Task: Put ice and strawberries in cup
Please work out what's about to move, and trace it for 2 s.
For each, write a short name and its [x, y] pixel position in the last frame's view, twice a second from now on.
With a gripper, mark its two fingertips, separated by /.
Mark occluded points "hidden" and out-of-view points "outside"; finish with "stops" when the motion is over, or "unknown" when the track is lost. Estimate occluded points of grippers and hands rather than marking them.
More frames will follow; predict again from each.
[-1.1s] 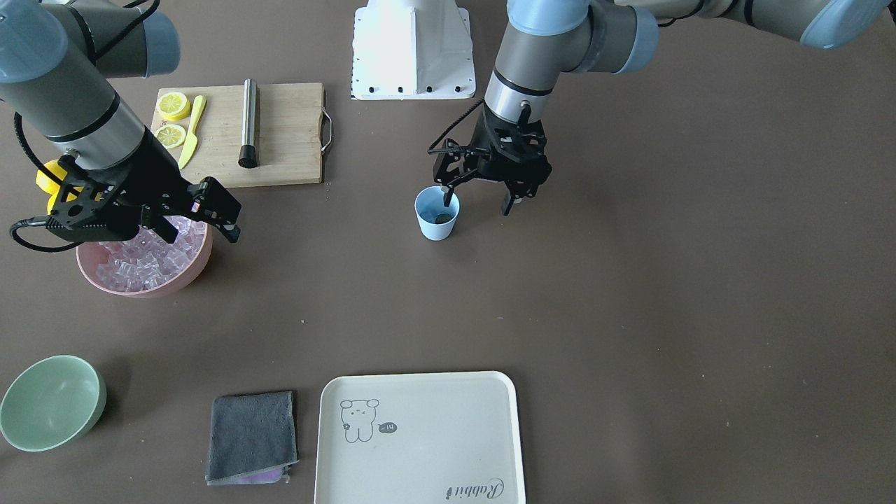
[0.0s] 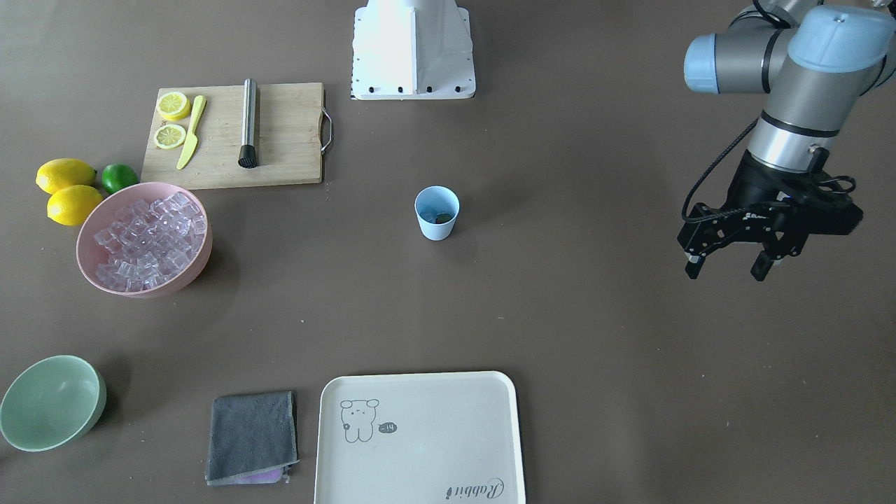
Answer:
robot's left gripper: [750, 277]/[690, 275] outside/[838, 257] outside outside outside

